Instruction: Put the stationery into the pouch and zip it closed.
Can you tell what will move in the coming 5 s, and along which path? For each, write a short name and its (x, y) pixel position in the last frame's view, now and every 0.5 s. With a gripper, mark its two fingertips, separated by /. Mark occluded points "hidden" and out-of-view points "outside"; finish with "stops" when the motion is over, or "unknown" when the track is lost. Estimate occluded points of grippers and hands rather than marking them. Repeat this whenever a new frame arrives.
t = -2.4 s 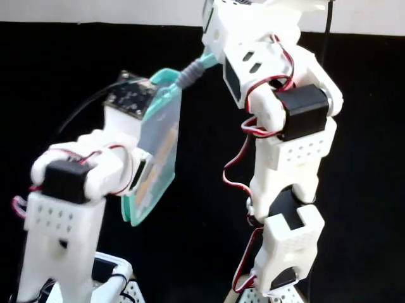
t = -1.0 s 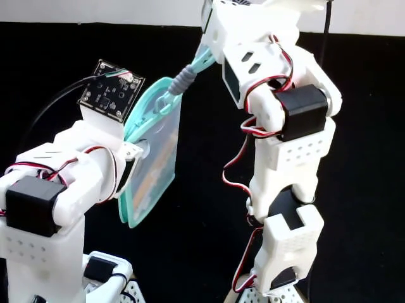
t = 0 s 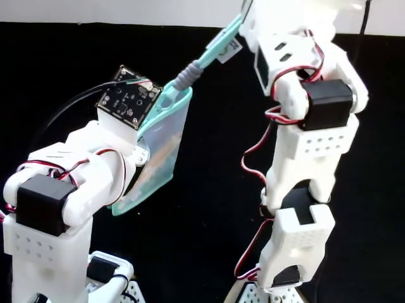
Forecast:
clear pouch with mint zipper: (150, 150) (150, 148) (151, 146) (151, 146) (151, 146) (151, 145) (147, 146) (123, 160) (98, 174) (99, 173) (117, 167)
left gripper: (135, 132)/(140, 134) (137, 129)/(141, 131) (138, 126)/(142, 129) (138, 125)/(142, 127) (138, 124)/(142, 127) (138, 122)/(143, 125) (131, 121)/(136, 124) (112, 127)/(116, 129) (99, 132)/(106, 134) (69, 145)/(77, 146) (31, 165)/(36, 165)
right gripper: (249, 12)/(253, 15) (241, 12)/(245, 15) (232, 12)/(237, 15) (225, 14)/(230, 17) (223, 23)/(227, 26) (220, 28)/(224, 31) (214, 28)/(219, 30) (195, 33)/(199, 35) (176, 36)/(180, 38) (198, 57)/(202, 59) (244, 91)/(248, 93)

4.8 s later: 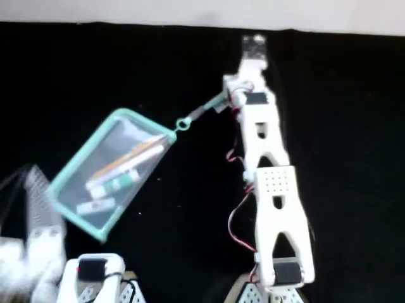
clear pouch with mint zipper: (109, 173) (129, 158) (167, 142) (185, 134) stops
left gripper: (29, 165)/(35, 165) (33, 164)/(39, 165) (37, 163)/(71, 167) (45, 161)/(89, 167) (56, 158)/(96, 165) (58, 157)/(97, 164) (59, 155)/(99, 162) (35, 165)/(51, 167) (1, 190)/(6, 191) (2, 228)/(7, 228) (13, 230)/(20, 230)
right gripper: (233, 90)/(237, 92) (261, 92)/(265, 95) (304, 109)/(309, 112) (316, 113)/(327, 117) (302, 104)/(321, 109) (294, 99)/(314, 103) (286, 95)/(306, 97) (282, 125)/(298, 125) (280, 179)/(289, 177) (294, 183)/(298, 183) (303, 164)/(308, 165)

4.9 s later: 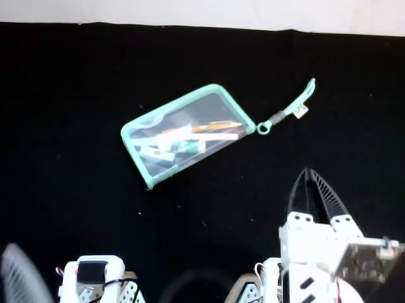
left gripper: (6, 245)/(13, 244) (43, 170)/(48, 171) (58, 190)/(62, 191) (72, 187)/(76, 187) (83, 188)/(87, 188) (79, 205)/(83, 205) (81, 213)/(85, 213) stops
right gripper: (306, 168)/(310, 169) (294, 149)/(298, 150) (281, 150)/(285, 150) (275, 167)/(279, 167) (270, 186)/(274, 186) (271, 213)/(276, 213) stops

